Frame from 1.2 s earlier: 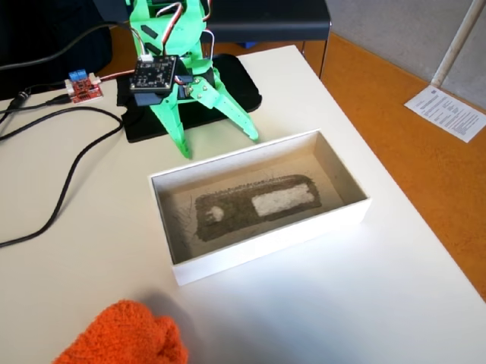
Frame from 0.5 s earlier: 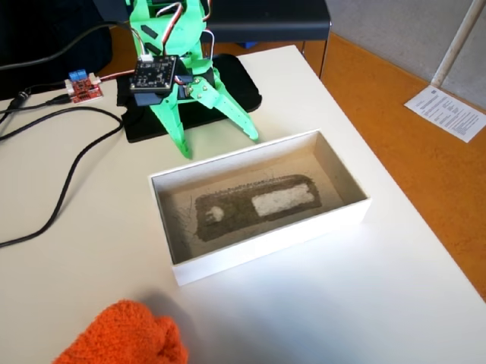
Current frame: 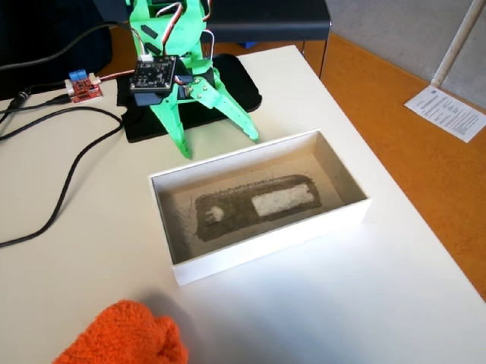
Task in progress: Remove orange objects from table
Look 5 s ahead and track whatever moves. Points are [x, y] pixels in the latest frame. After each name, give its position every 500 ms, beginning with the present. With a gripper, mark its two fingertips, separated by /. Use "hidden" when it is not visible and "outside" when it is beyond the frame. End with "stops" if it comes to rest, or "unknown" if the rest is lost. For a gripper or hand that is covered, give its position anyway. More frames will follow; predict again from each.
fuzzy orange sock: [121, 353] [121, 353] [121, 353] [121, 353] [121, 353] [121, 353] [121, 353] [121, 353] [121, 353] [105, 358] [62, 340]
green robot gripper: [188, 158]/[256, 140] [188, 158]/[256, 140] [188, 158]/[256, 140] [188, 158]/[256, 140] [188, 158]/[256, 140] [184, 156]/[259, 132] [179, 153]/[263, 122] [39, 248]/[163, 236] [29, 320]/[125, 344] [61, 347]/[121, 362] [46, 325]/[92, 333]

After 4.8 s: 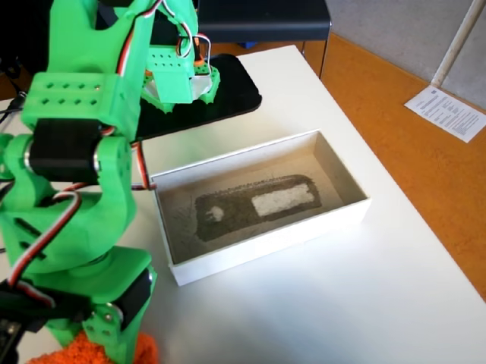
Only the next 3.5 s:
fuzzy orange sock: [93, 362] [77, 263] [258, 66] [235, 163] [217, 173] [292, 129] [456, 2] hidden
green robot gripper: [80, 358]/[121, 362] [59, 240]/[107, 246] [246, 56]/[282, 49] [227, 155]/[259, 151] [211, 162]/[245, 159] [228, 161]/[261, 156] outside outside

